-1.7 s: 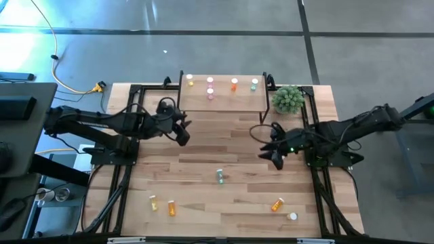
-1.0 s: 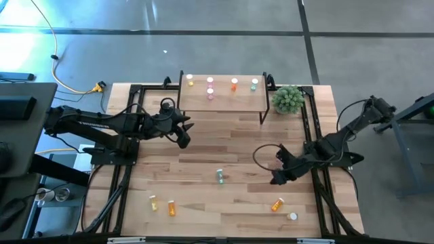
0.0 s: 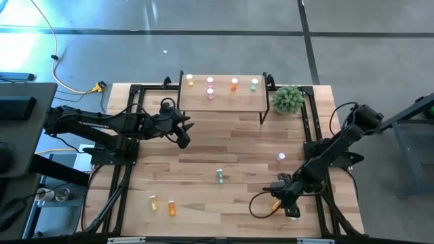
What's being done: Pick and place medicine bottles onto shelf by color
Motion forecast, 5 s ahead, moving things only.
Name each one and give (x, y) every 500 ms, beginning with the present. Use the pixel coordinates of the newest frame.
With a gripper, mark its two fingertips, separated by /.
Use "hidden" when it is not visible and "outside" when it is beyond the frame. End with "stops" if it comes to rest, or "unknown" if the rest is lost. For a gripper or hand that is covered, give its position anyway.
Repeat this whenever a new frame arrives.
orange medicine bottle: (277, 205) (277, 205) (277, 205) (277, 205) hidden hidden hidden (239, 182) (228, 162) (222, 149) (219, 142)
robot's left gripper: (190, 118)/(194, 124) (191, 119)/(194, 124) (191, 119)/(194, 124) (191, 119)/(194, 124) (191, 119)/(194, 125) (191, 121)/(195, 126) (194, 133)/(196, 138) (194, 143)/(196, 147) (198, 146)/(199, 149) (200, 145)/(200, 149) (210, 145)/(210, 149)
robot's right gripper: (280, 208)/(279, 200) (279, 208)/(276, 200) (279, 209)/(275, 201) (278, 209)/(274, 201) (277, 208)/(274, 201) (274, 205)/(273, 201) (255, 197)/(254, 193) (236, 185)/(234, 181) (227, 162)/(225, 160) (220, 151)/(218, 151) (217, 144)/(215, 143)

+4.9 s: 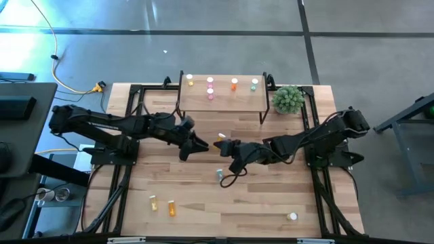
orange medicine bottle: (219, 142) (219, 142) (218, 141) (218, 141) (218, 140) (219, 140) (219, 139) (219, 130) (218, 120) (216, 114) (216, 109)
robot's left gripper: (208, 146)/(209, 149) (213, 147)/(213, 151) (216, 145)/(216, 149) (216, 143)/(217, 147) (216, 144)/(217, 146) (216, 144)/(216, 146) (216, 142)/(217, 145) (216, 136)/(217, 139) (216, 126)/(217, 128) (215, 119)/(216, 122) (214, 111)/(215, 115)
robot's right gripper: (217, 144)/(215, 143) (216, 143)/(214, 143) (216, 143)/(214, 143) (215, 145)/(213, 144) (215, 144)/(213, 145) (216, 144)/(213, 144) (217, 143)/(213, 143) (218, 139)/(214, 138) (219, 134)/(216, 133) (221, 116)/(221, 111) (223, 93)/(228, 87)

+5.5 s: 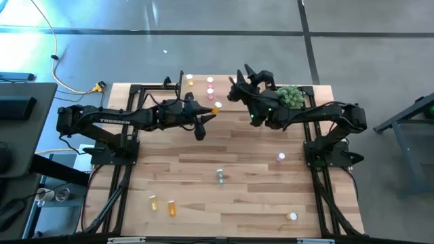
orange medicine bottle: (216, 108) (216, 108) (216, 108) (216, 108) (216, 108) (217, 108) (217, 108) (218, 115) (219, 122) stops
robot's left gripper: (214, 111)/(215, 114) (214, 110)/(216, 114) (214, 111)/(216, 114) (215, 110)/(216, 114) (215, 110)/(216, 114) (215, 110)/(216, 114) (215, 110)/(216, 114) (217, 118)/(218, 122) (217, 123)/(218, 127) stops
robot's right gripper: (238, 70)/(245, 65) (250, 67)/(257, 63) (247, 63)/(251, 57) (233, 59)/(238, 52) (226, 54)/(230, 46) (229, 61)/(231, 54) (232, 91)/(232, 83) (226, 111)/(224, 103) (220, 122)/(217, 114) stops

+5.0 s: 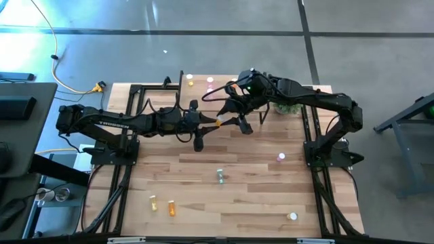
orange medicine bottle: (219, 121) (224, 115) (229, 110) (234, 104) (236, 103) (238, 102) (239, 100) (237, 94) (235, 90) (233, 94) (233, 94)
robot's right gripper: (221, 125)/(218, 117) (219, 125)/(217, 120) (219, 121)/(218, 116) (230, 106)/(229, 101) (241, 82)/(241, 77) (233, 93)/(233, 89) (237, 101)/(238, 97) (232, 94)/(234, 90) (233, 92)/(234, 88) (231, 95)/(233, 92) (231, 96)/(232, 92)

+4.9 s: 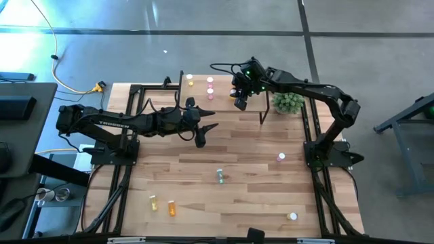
robot's left gripper: (215, 114)/(218, 124) (215, 114)/(218, 124) (215, 114)/(218, 124) (205, 112)/(209, 122) (192, 127)/(195, 136) (193, 130)/(195, 140) (193, 133)/(195, 143) (193, 134)/(195, 144) (191, 131)/(194, 140) (188, 131)/(192, 140) (173, 132)/(178, 140)
robot's right gripper: (231, 96)/(232, 92) (231, 98)/(233, 92) (229, 93)/(231, 88) (232, 96)/(233, 90) (237, 119)/(237, 112) (238, 144)/(238, 138) (240, 162)/(241, 156) (236, 169)/(237, 161) (228, 171)/(232, 163) (221, 178)/(225, 171) (220, 181)/(225, 175)

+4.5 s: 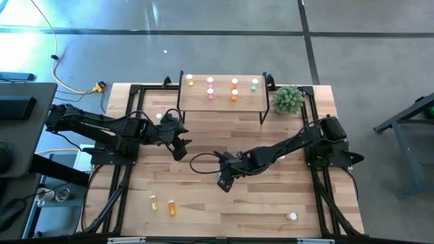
teal medicine bottle: (220, 176) hidden hidden hidden (216, 168) (217, 154) (220, 142) (219, 139) (217, 141) (212, 144) (211, 144)
robot's left gripper: (188, 131)/(192, 140) (173, 132)/(178, 140) (170, 132)/(175, 139) (170, 132)/(175, 139) (172, 134)/(176, 142) (196, 134)/(197, 144) (209, 127)/(209, 139) (221, 133)/(220, 146) (220, 136)/(218, 149) stops
robot's right gripper: (221, 178)/(225, 171) (220, 181)/(225, 175) (219, 181)/(224, 176) (222, 180)/(224, 177) (218, 173)/(220, 169) (220, 158)/(221, 154) (224, 144)/(225, 139) (222, 142)/(222, 136) (220, 145)/(220, 140) (215, 148)/(216, 142) (215, 148)/(215, 143)

